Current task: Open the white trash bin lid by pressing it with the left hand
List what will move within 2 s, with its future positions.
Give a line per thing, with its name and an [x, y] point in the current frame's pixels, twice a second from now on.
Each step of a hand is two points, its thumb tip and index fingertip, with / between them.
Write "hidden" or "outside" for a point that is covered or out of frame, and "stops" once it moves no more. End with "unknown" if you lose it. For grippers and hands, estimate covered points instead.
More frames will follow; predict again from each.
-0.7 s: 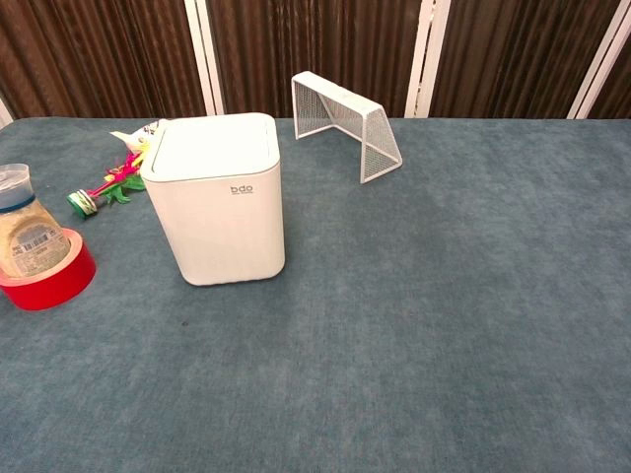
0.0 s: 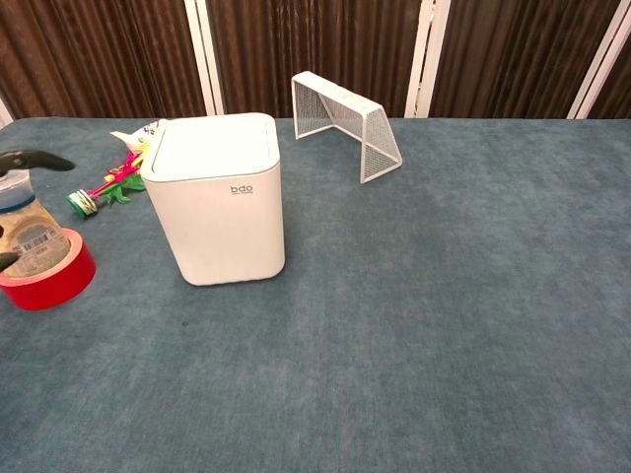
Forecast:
white trash bin lid: [212, 145] [212, 145] [212, 145] [213, 147] [207, 96]
left robot hand: [19, 256]/[75, 166] [115, 201]/[154, 122] [170, 229]/[205, 156] [170, 240]/[208, 159] [68, 193]/[122, 90]

